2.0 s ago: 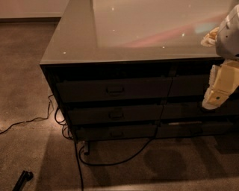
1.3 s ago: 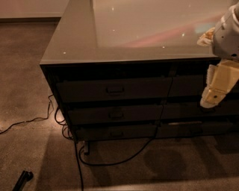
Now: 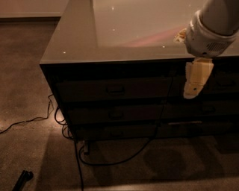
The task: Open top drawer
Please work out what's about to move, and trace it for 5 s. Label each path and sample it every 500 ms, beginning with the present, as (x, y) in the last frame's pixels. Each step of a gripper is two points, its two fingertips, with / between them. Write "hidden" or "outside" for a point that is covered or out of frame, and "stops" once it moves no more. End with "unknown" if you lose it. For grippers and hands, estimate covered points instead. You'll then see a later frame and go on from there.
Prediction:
robot gripper with yellow fingers: (189, 97)/(175, 40) (172, 97)/(158, 48) (164, 101)/(150, 57) (159, 108)/(145, 66) (155, 115)/(141, 76) (150, 111)/(137, 76) (145, 108)/(134, 76) (145, 109)/(134, 77) (144, 110)/(135, 77) (141, 109)/(133, 77) (137, 108)/(132, 77)

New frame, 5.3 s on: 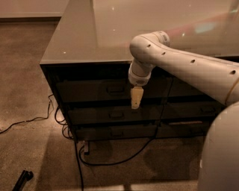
dark gray drawer with metal handle: (114, 88) (114, 88) (114, 88) (114, 88) (114, 88) (114, 88) (114, 90) (115, 93) (115, 94) stops
green snack bag: (115, 70) (115, 70) (115, 70) (115, 70) (115, 70) (115, 71) (115, 73) (115, 75) (115, 76) stops
robot gripper with yellow fingers: (135, 108)/(131, 76) (134, 107)/(129, 76) (133, 106)/(126, 76) (133, 104)/(126, 75) (134, 102)/(127, 75) (135, 101)/(129, 80) (136, 98)/(133, 86) (137, 95)/(135, 89) (137, 94)/(136, 90) (137, 94)/(136, 90) (139, 99)/(134, 84)

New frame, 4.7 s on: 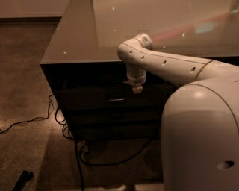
dark gray drawer with metal handle: (115, 94) (115, 96) (115, 97) (115, 97) (115, 100) (116, 105) (116, 110) (116, 106) stops
green snack bag: (115, 76) (115, 78) (115, 80) (115, 80) (115, 83) (116, 89) (116, 96) (116, 91) stops
robot gripper with yellow fingers: (137, 94)/(136, 90) (139, 102)/(133, 83) (141, 110)/(131, 80) (144, 118)/(135, 88) (148, 120)/(140, 97) (152, 120)/(147, 108) (155, 125)/(148, 109) (154, 122)/(149, 110) (154, 126)/(146, 105) (156, 132)/(145, 100) (161, 133)/(149, 101)

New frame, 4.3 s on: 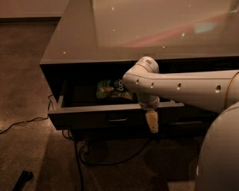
dark gray drawer with metal handle: (116, 104) (116, 104) (116, 104) (116, 104) (116, 104) (116, 106) (116, 112) (117, 115) stops
green snack bag: (116, 89) (116, 89) (116, 89) (116, 89) (116, 89) (116, 90) (117, 98) (117, 102) stops
robot gripper with yellow fingers: (155, 132)/(144, 100) (159, 133)/(148, 101) (164, 134)/(152, 102) (167, 135)/(155, 103) (166, 137)/(154, 105) (166, 135)/(158, 115) (167, 131)/(164, 125) (169, 133)/(164, 125) (169, 134)/(164, 125) (170, 136)/(163, 123) (172, 142)/(161, 118)

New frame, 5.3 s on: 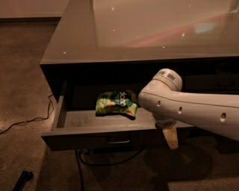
green snack bag: (117, 103) (117, 103) (117, 103) (117, 103) (117, 103) (117, 103) (117, 103) (117, 103) (117, 103) (117, 107) (117, 109)
robot gripper with yellow fingers: (174, 148)/(159, 114) (175, 145)/(160, 111) (173, 137)/(161, 111) (169, 127)/(162, 111) (166, 118)/(162, 112) (163, 116)/(161, 113) (161, 117)/(159, 114) (159, 118)/(157, 115) (159, 121)/(157, 118) (162, 125)/(160, 122) (163, 127)/(161, 123)

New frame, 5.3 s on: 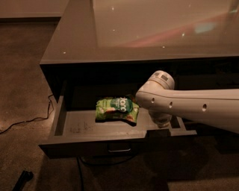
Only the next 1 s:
dark gray drawer with metal handle: (118, 121) (118, 123) (118, 129)
green snack bag: (117, 109) (117, 112) (118, 119)
robot gripper with yellow fingers: (163, 128)/(161, 124) (164, 132)/(159, 120) (167, 142)/(155, 112)

